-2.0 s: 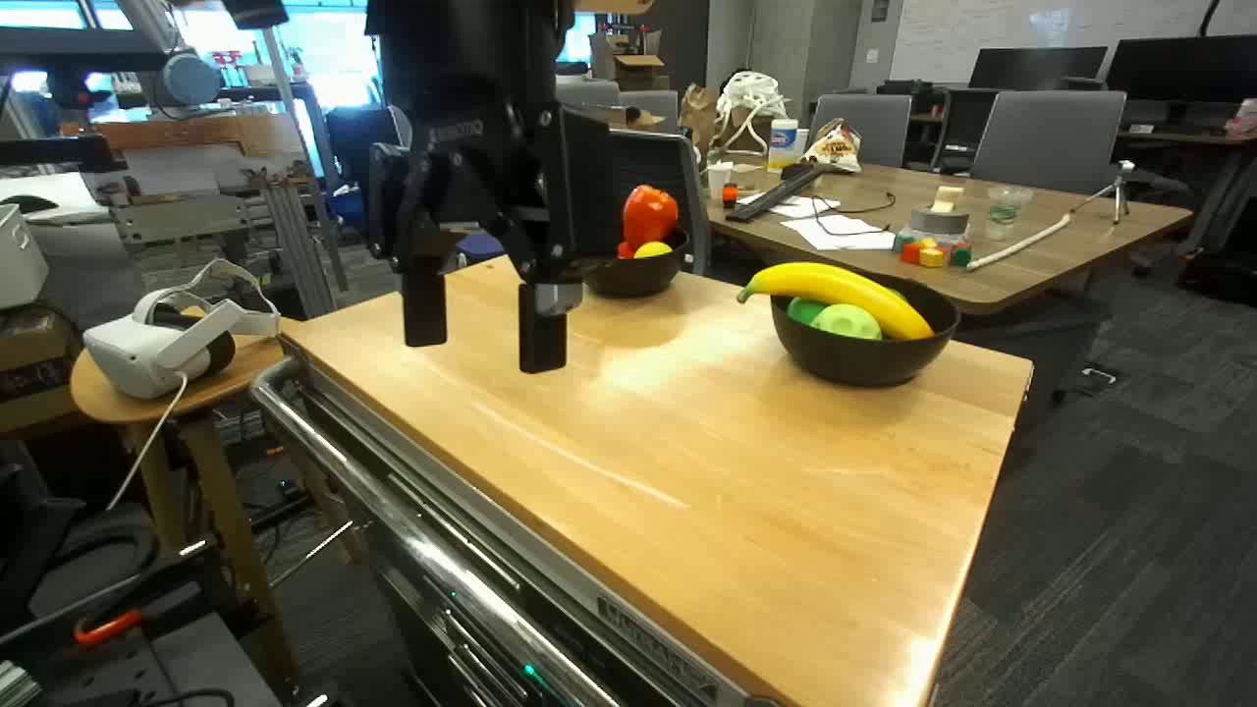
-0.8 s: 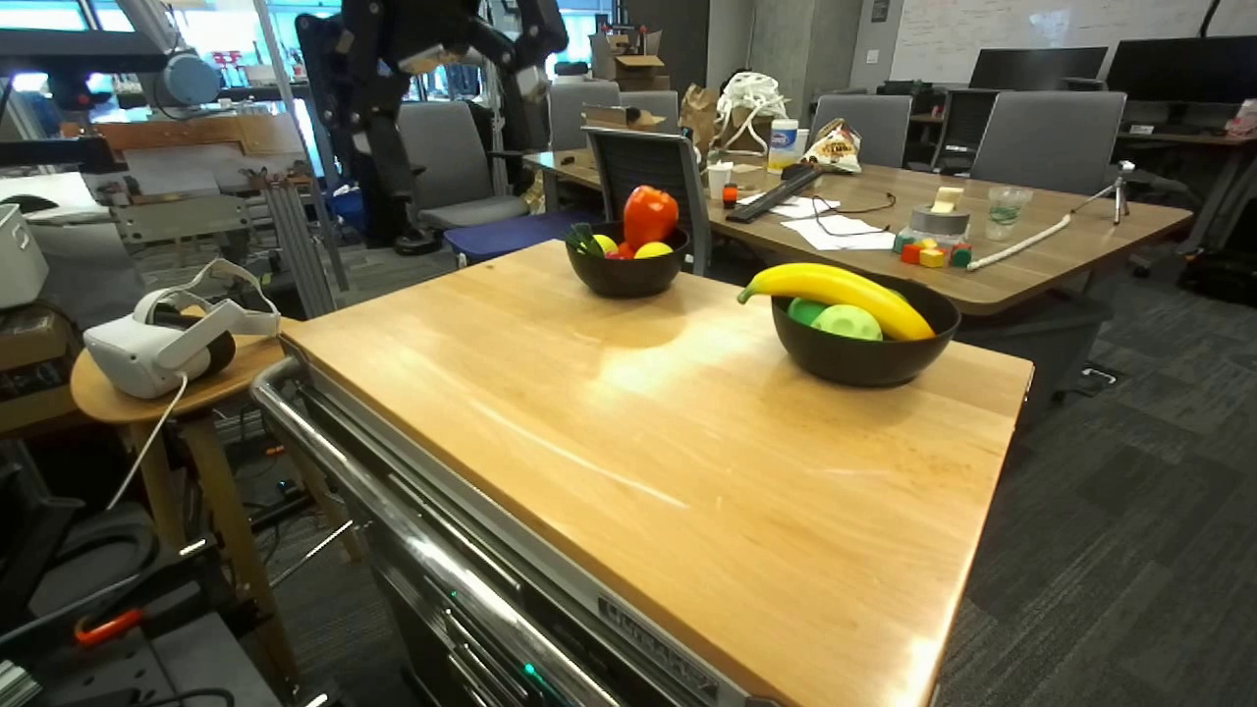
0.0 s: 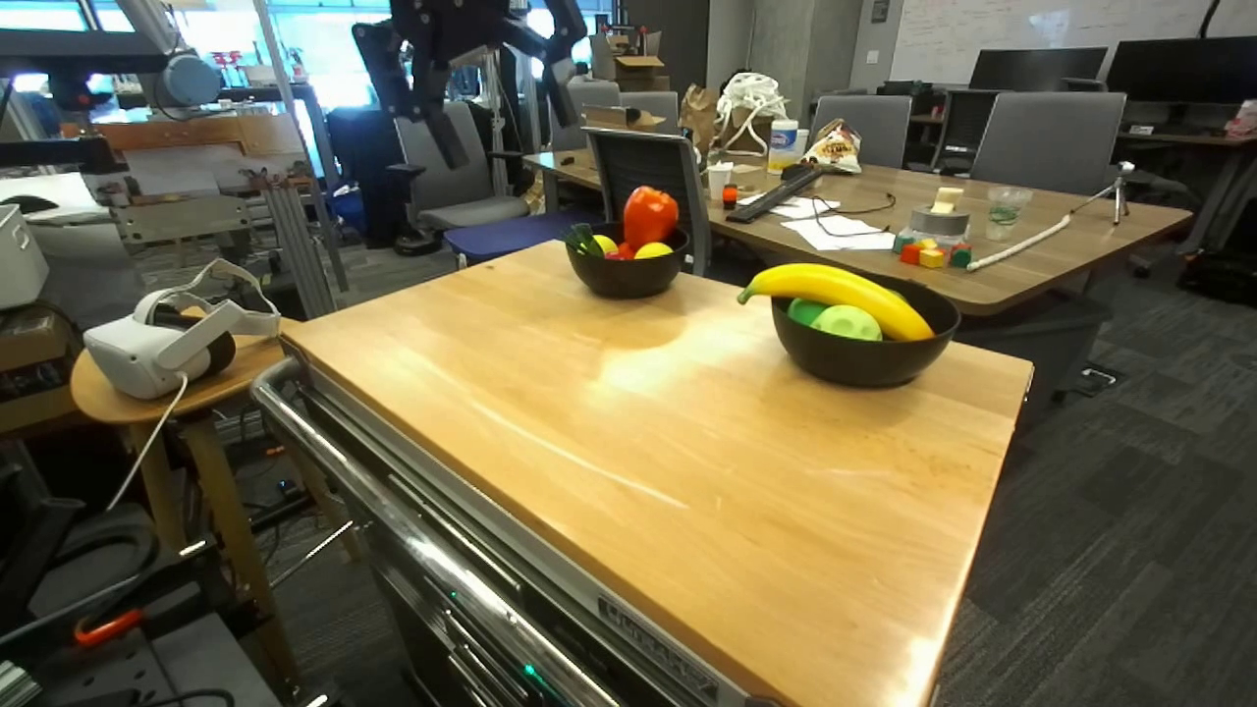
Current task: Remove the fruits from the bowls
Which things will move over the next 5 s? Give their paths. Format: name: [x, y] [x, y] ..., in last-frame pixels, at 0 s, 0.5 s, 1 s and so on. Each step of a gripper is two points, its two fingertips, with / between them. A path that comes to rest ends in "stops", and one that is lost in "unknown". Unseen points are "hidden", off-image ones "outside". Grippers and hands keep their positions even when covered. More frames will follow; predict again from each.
black bowl: [626, 261] [626, 261] [626, 261] [626, 261] [626, 261] [626, 254] [628, 253] [628, 253] [627, 253] [613, 256] [596, 269]
red-orange bell pepper: [650, 218] [650, 218] [650, 218] [650, 218] [650, 218] [659, 216] [662, 217] [661, 219] [660, 221] [638, 218] [601, 222]
red radish with green leaves: [605, 251] [605, 251] [605, 251] [605, 251] [605, 251] [592, 242] [589, 238] [589, 238] [589, 238] [598, 251] [622, 271]
round yellow fruit: [601, 251] [601, 251] [601, 251] [601, 251] [601, 251] [608, 242] [623, 240] [623, 240] [619, 240] [595, 249] [568, 271]
yellow lemon: [652, 257] [652, 257] [652, 257] [652, 257] [652, 257] [643, 255] [634, 255] [634, 255] [636, 255] [633, 254] [624, 263]
gripper: [569, 123]/[468, 164] [591, 153]/[513, 151] [602, 177]/[528, 172] [637, 181]/[568, 190] [688, 189]/[625, 201] [704, 194]/[642, 203] [699, 228]/[636, 225] [694, 245]/[631, 235] [677, 264]/[624, 254] [658, 282]/[640, 279] [666, 288]/[659, 287]

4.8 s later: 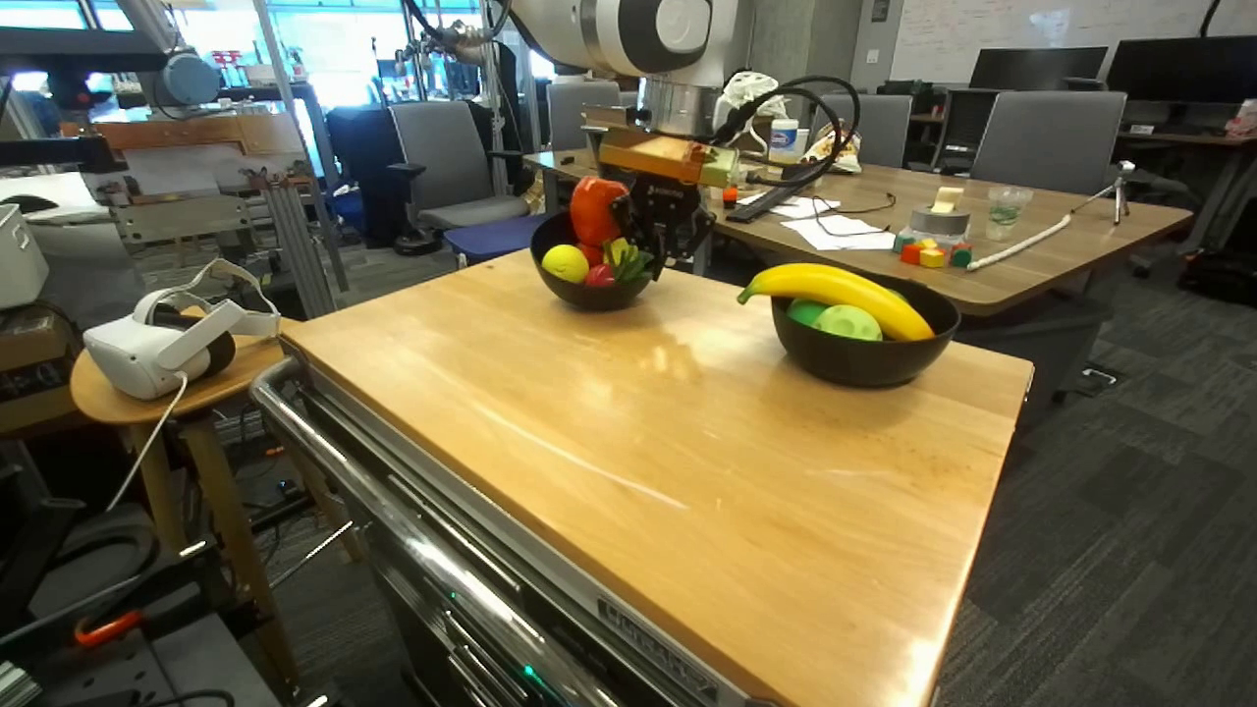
black bowl: [591, 261] [602, 281] stops
red-orange bell pepper: [599, 212] [603, 236] [604, 238] [605, 238] [605, 238] [608, 236] [562, 179] [504, 211] [518, 231] [535, 234] [547, 237]
small red strawberry: [589, 255] hidden hidden hidden hidden hidden [599, 281] stops
gripper: [658, 284]/[651, 283] [671, 295]/[664, 294] [689, 274]/[641, 268] [673, 195]/[603, 187] [645, 238]/[579, 223] [636, 251]/[582, 238] [590, 189]/[534, 181] [519, 208]/[467, 205] [548, 238]/[502, 246] [563, 237]/[517, 245] [574, 242]/[517, 249]

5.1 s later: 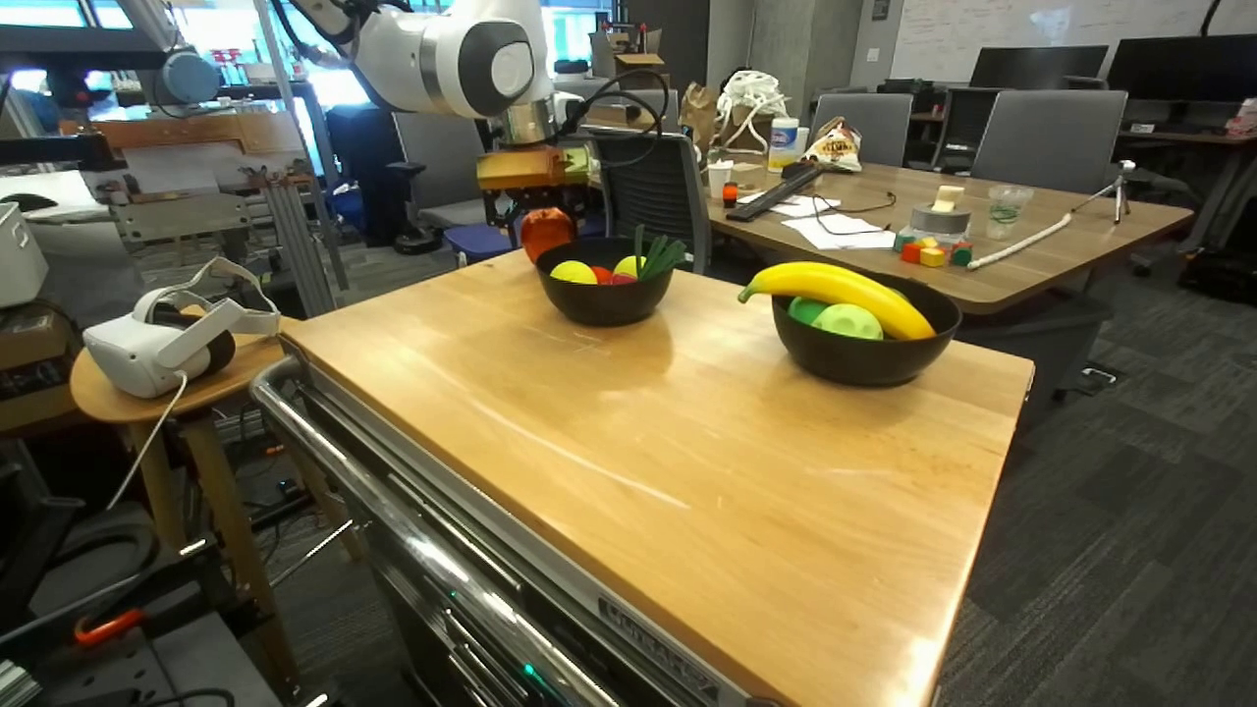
black bowl: [605, 283] [605, 283] [605, 283] [605, 283] [605, 283] [605, 283] [605, 283] [605, 283] [607, 283] [594, 285] [556, 279]
red radish with green leaves: [636, 273] [636, 273] [636, 273] [636, 273] [636, 273] [636, 273] [636, 273] [636, 273] [638, 273] [635, 269] [595, 258]
round yellow fruit: [573, 281] [573, 281] [573, 281] [573, 281] [573, 281] [573, 281] [573, 281] [573, 281] [575, 283] [575, 292] [539, 287]
yellow lemon: [632, 275] [632, 275] [632, 275] [632, 275] [632, 275] [632, 275] [632, 275] [632, 275] [634, 275] [612, 273] [573, 265]
gripper: [575, 243]/[519, 250] [584, 227]/[527, 236] [607, 194]/[537, 200] [671, 228]/[595, 243] [668, 266]/[625, 274] [649, 273]/[648, 273] [666, 267]/[635, 272] [702, 237]/[634, 250] [687, 275]/[658, 278] [668, 266]/[664, 266] [621, 241]/[618, 241]

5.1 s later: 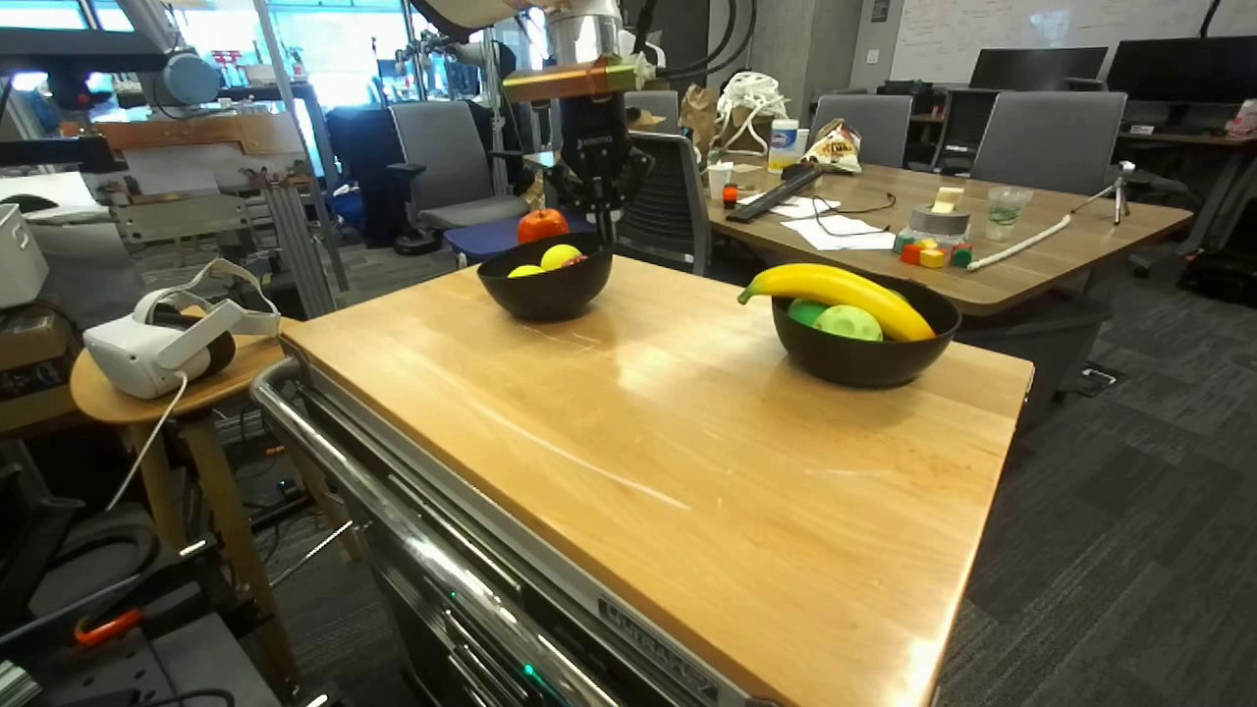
red radish with green leaves: [583, 255] [584, 268] [585, 276] [586, 267] [582, 239] [532, 198] [496, 191] [476, 221] [455, 251] [449, 259] [448, 259]
yellow lemon: [562, 263] [564, 270] [566, 275] [565, 274] [562, 272] [567, 279] [573, 289] stops
gripper: [613, 245]/[609, 245] [617, 274]/[608, 275] [636, 271]/[601, 273] [621, 264]/[620, 264] [591, 216]/[590, 216] [542, 158]/[540, 158] [495, 156]/[494, 156] [463, 205]/[462, 205] [460, 233]/[449, 232] [518, 182]/[466, 179] [609, 197]/[542, 204]

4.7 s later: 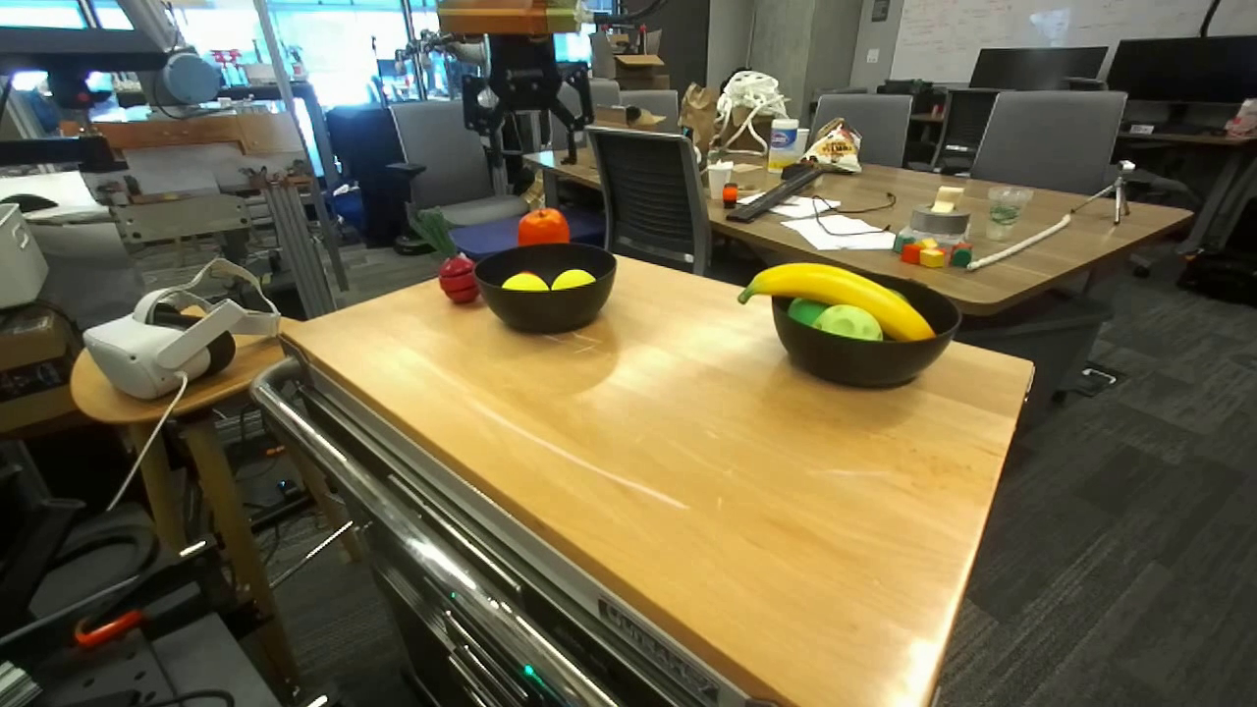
round yellow fruit: [524, 295] [524, 295] [524, 295] [526, 295] [529, 297] [533, 298] [536, 298] [538, 297] [543, 278] [548, 259] [448, 168]
yellow lemon: [573, 289] [573, 289] [573, 289] [576, 289] [583, 290] [588, 290] [584, 286] [579, 282] [578, 273] [578, 264] [581, 289]
gripper: [572, 166]/[504, 170] [610, 207]/[543, 214] [602, 230]/[535, 233] [577, 259]/[541, 259] [560, 278]/[543, 278] [581, 275]/[524, 275] [572, 282]/[503, 280] [567, 294]/[496, 290] [564, 321]/[522, 318] [565, 283]/[530, 279] [459, 169]/[420, 162]

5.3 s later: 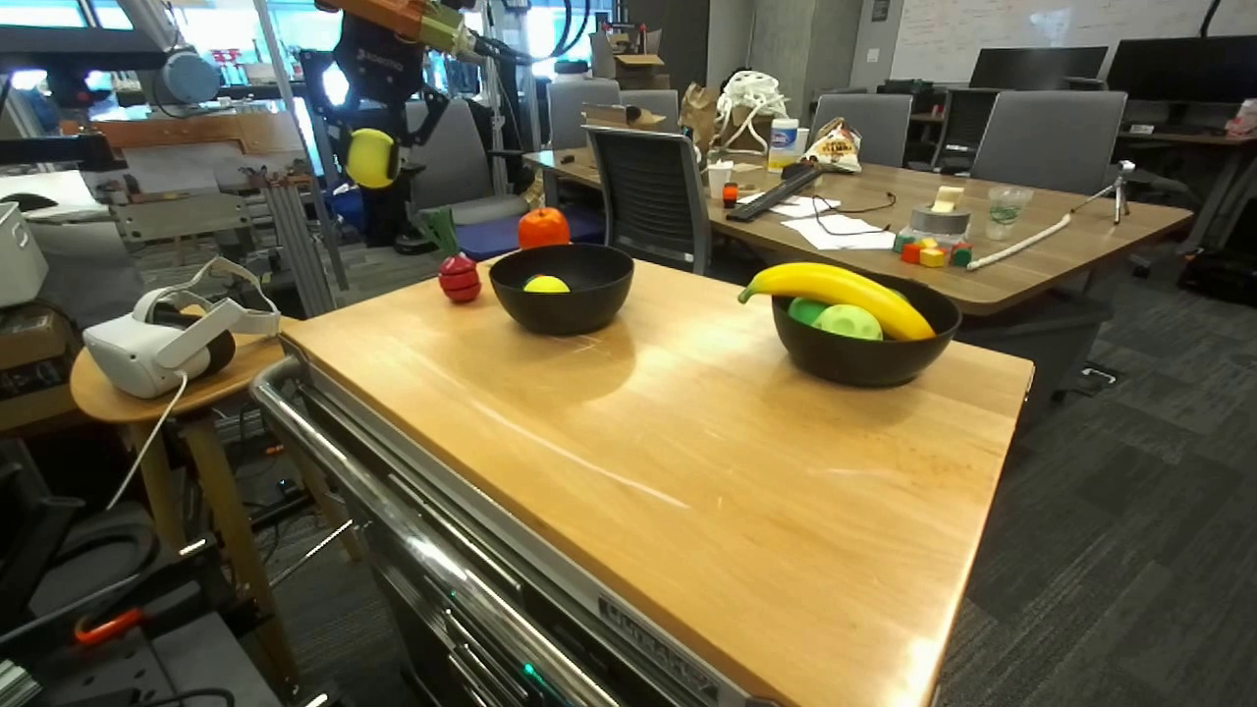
round yellow fruit: [373, 159] [335, 236] [361, 287] [390, 313] [395, 310] [395, 310] [395, 310] [395, 310] [395, 310] [402, 307] [405, 306]
gripper: [394, 178]/[351, 167] [353, 258]/[308, 247] [389, 310]/[345, 307] [413, 328]/[367, 329] [437, 286]/[356, 288] [503, 177]/[428, 192] [561, 200]/[491, 217] [575, 221]/[511, 240] [568, 255]/[521, 267] [566, 277]/[519, 288] [566, 294]/[529, 303]

